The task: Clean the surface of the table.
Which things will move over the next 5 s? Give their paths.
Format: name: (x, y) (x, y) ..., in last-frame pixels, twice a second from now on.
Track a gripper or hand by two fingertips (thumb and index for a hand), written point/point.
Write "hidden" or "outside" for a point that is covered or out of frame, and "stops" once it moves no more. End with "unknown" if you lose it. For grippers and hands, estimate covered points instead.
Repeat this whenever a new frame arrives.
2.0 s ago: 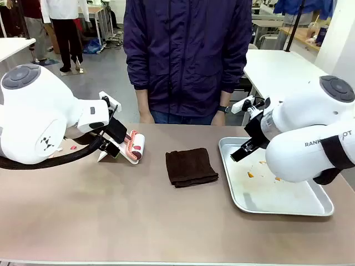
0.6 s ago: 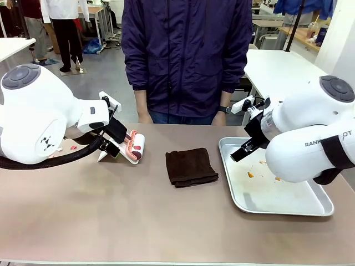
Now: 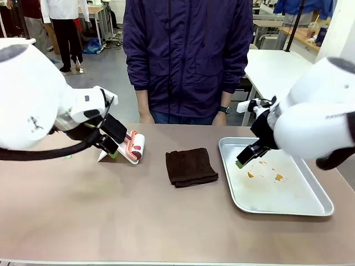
robot's left gripper: (114, 156)/(93, 146) (91, 136)/(65, 135) outside outside outside outside outside (51, 96)/(37, 110) (89, 117)/(71, 126) (95, 121)/(77, 131) (99, 119)/(81, 129)
robot's right gripper: (258, 156)/(238, 165) (283, 155)/(264, 149) (343, 135)/(340, 108) outside outside outside (343, 134)/(335, 113) (268, 139)/(250, 133) (232, 146)/(211, 146) (231, 151)/(209, 148) (224, 158)/(202, 153)

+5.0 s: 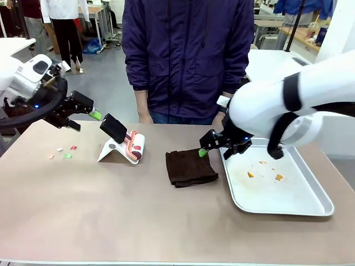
lint roller with black handle: (125, 139) (125, 139) (125, 139) (125, 139) (125, 139) (125, 139) (126, 138) (127, 133) (123, 120) (89, 105) (44, 113)
dark brown cloth: (190, 167) (190, 167) (190, 167) (190, 167) (190, 167) (190, 168) (189, 168) (189, 168) (186, 163) (195, 154) (233, 149)
robot's left gripper: (99, 119)/(81, 129) (113, 121)/(95, 131) (116, 124)/(98, 134) (115, 124)/(97, 134) (116, 123)/(99, 133) (116, 124)/(105, 132) (116, 125)/(112, 128) (116, 123)/(112, 126) (113, 109)/(110, 113) (76, 93)/(76, 99) (15, 97)/(16, 105)
robot's right gripper: (224, 158)/(202, 153) (212, 159)/(189, 157) (212, 158)/(189, 158) (214, 161)/(191, 160) (212, 162)/(190, 161) (207, 164)/(194, 163) (200, 163)/(197, 163) (199, 163)/(197, 163) (193, 156)/(191, 155) (198, 131)/(197, 129) (224, 144)/(223, 141)

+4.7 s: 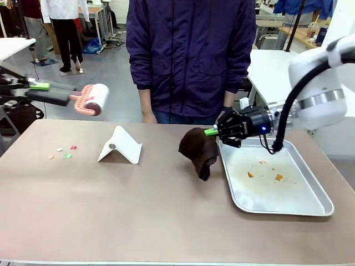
lint roller with black handle: (73, 99) (24, 123) hidden hidden hidden hidden hidden hidden hidden hidden hidden
dark brown cloth: (200, 150) (256, 148) (315, 157) (338, 164) (339, 165) (338, 165) (338, 165) (338, 165) (338, 165) (322, 159) (301, 154)
hand on the right: (215, 127)/(219, 135) (214, 127)/(218, 134) (213, 126)/(217, 133) (212, 126)/(216, 133) (212, 126)/(216, 133) (208, 121)/(210, 128) (224, 110)/(236, 120) (237, 104)/(259, 116) (237, 104)/(261, 115) (236, 104)/(259, 116) (235, 106)/(257, 117)
robot's left gripper: (49, 88)/(50, 95) outside outside outside stops
robot's right gripper: (206, 137)/(205, 134) (249, 139)/(249, 137) (325, 144)/(325, 141) outside (351, 155)/(352, 152) (351, 155)/(353, 152) (351, 155)/(353, 152) (351, 155)/(353, 152) (351, 155)/(353, 152) (345, 153)/(346, 150) (309, 143)/(308, 141)

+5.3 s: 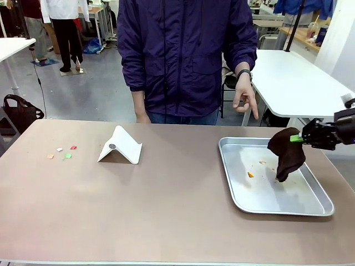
dark brown cloth: (287, 151) (287, 165) (285, 167) (282, 170) (278, 171) (268, 171) (260, 172) (257, 172) (269, 169) (281, 163) (303, 152)
hand on the left: (151, 128)/(146, 135) (149, 129)/(145, 136) (144, 132)/(140, 139) (139, 135)/(135, 142) (134, 140)/(130, 147) (133, 139)/(129, 146) (134, 135)/(130, 142) (141, 130)/(137, 137) (151, 129)/(146, 136) (152, 128)/(147, 136) (153, 128)/(149, 135)
hand on the right: (234, 107)/(257, 119) (232, 108)/(255, 120) (225, 115)/(241, 124) (217, 121)/(226, 129) (211, 128)/(215, 134) (212, 127)/(216, 132) (214, 124)/(217, 129) (214, 126)/(217, 132) (219, 128)/(222, 135) stops
robot's right gripper: (294, 141)/(293, 140) (290, 155)/(288, 154) (290, 164)/(287, 163) (288, 167)/(286, 166) (279, 166)/(276, 165) (267, 165)/(265, 165) (260, 166)/(258, 165) (256, 166)/(254, 165) (275, 160)/(273, 160) (288, 156)/(286, 155) (306, 136)/(305, 133)

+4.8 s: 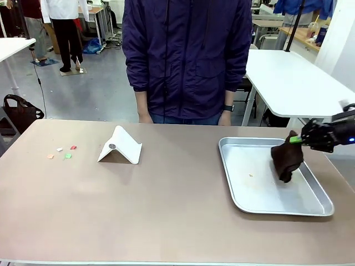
dark brown cloth: (287, 156) (327, 146) (349, 148) (351, 148) (345, 151) (306, 151) (268, 163) (257, 171) (260, 172) (269, 171) (278, 170)
hand on the left: (153, 128)/(149, 135) (154, 127)/(150, 134) (158, 126)/(153, 134) (161, 126)/(157, 134) (158, 126)/(154, 134) (160, 126)/(156, 133) (159, 126)/(154, 133) stops
robot's right gripper: (292, 143)/(291, 142) (337, 128)/(337, 125) outside outside outside (313, 135)/(313, 133) (271, 147)/(270, 145) (247, 174)/(245, 172) (246, 174)/(244, 173) (258, 170)/(256, 169) (269, 168)/(267, 167)

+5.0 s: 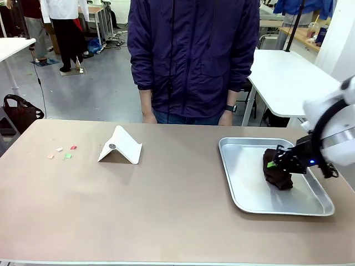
lint roller with black handle: hidden hidden hidden hidden hidden hidden (1, 152) (3, 154) (9, 155) (17, 154) (25, 153)
dark brown cloth: (278, 170) (291, 158) (316, 150) (330, 150) stops
robot's left gripper: outside outside outside outside outside outside outside outside outside outside (3, 144)/outside
robot's right gripper: (269, 168)/(267, 167) (288, 148)/(288, 146) (322, 133)/(323, 130) (346, 132)/(348, 129) (342, 133)/(344, 130) stops

